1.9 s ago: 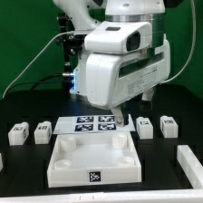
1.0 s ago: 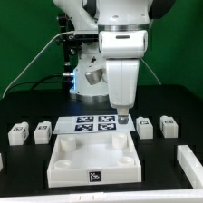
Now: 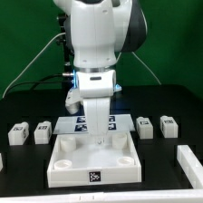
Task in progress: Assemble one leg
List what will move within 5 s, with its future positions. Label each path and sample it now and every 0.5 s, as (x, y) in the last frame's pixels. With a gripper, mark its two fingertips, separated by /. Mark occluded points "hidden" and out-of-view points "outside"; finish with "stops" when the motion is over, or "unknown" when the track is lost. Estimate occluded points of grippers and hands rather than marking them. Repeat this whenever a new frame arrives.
white square tabletop: (95, 159) (95, 159) (93, 158) (92, 158) (111, 162) (136, 168) (145, 171) stops
gripper: (100, 142)/(99, 129) (98, 147)/(98, 135) (98, 142)/(98, 140) (98, 141)/(98, 140) (112, 142)/(112, 141) (134, 153)/(133, 152) (142, 154)/(141, 153) (142, 159)/(139, 149) (142, 162)/(138, 147) (141, 162)/(138, 146) (147, 136)/(151, 123)

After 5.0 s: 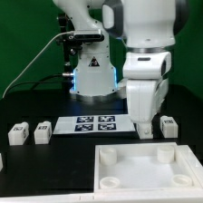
white table leg with tags: (169, 127) (169, 127) (169, 127) (169, 127) (169, 127) (169, 127) (169, 127) (173, 127) (174, 127) (174, 123) (173, 107)
gripper: (147, 136)/(151, 123) (166, 125)/(186, 117) (162, 124)/(192, 119) (161, 122)/(191, 119) (168, 116)/(197, 113) (164, 120)/(193, 118) (162, 124)/(190, 125) (165, 125)/(185, 125) (169, 125)/(181, 125) (169, 124)/(181, 124) (166, 103)/(180, 102)

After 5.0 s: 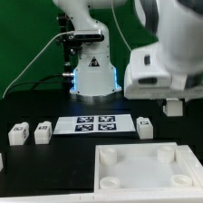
white table leg with tags: (173, 107) (176, 99) (177, 103) (182, 119) (187, 134) (189, 141) (183, 149) (184, 153) (184, 155) (182, 157) (181, 159)
gripper: (166, 103)/(180, 102) (168, 95)/(184, 94) (167, 98)/(184, 95) (169, 97)/(188, 94) (182, 119)/(200, 116) (179, 130)/(197, 128) (169, 138)/(188, 135) (172, 142)/(190, 140) (172, 149)/(190, 147) (172, 150)/(190, 147) (162, 152)/(200, 147)

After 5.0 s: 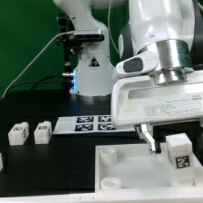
gripper: (162, 152)/(200, 147) (160, 152)/(201, 147) (157, 134)/(198, 129) (154, 136)/(197, 130) (160, 150)/outside (171, 149)/(191, 148) (171, 146)/(189, 151) (177, 143)/(184, 152) (178, 142)/(192, 154) (164, 142)/outside (161, 149)/outside

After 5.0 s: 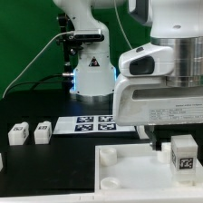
gripper: (161, 149)/outside (173, 147)/(193, 149) (175, 145)/(188, 152) (183, 143)/(188, 152) (175, 140)/outside (166, 144)/outside (166, 148)/(197, 150) (174, 147)/(192, 152) (177, 145)/(181, 152) (172, 143)/(188, 154) (162, 144)/(201, 153)

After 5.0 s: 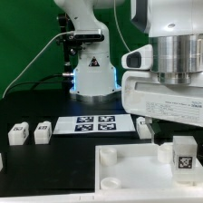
gripper: (162, 144)/(201, 153) (162, 151)/outside (173, 151)/(195, 154) (170, 152)/(184, 158) (176, 148)/(178, 157) (170, 148)/(191, 163) (162, 150)/(200, 161) (159, 154)/outside (170, 153)/(192, 156) (172, 152)/(188, 158) (178, 151)/(178, 159)

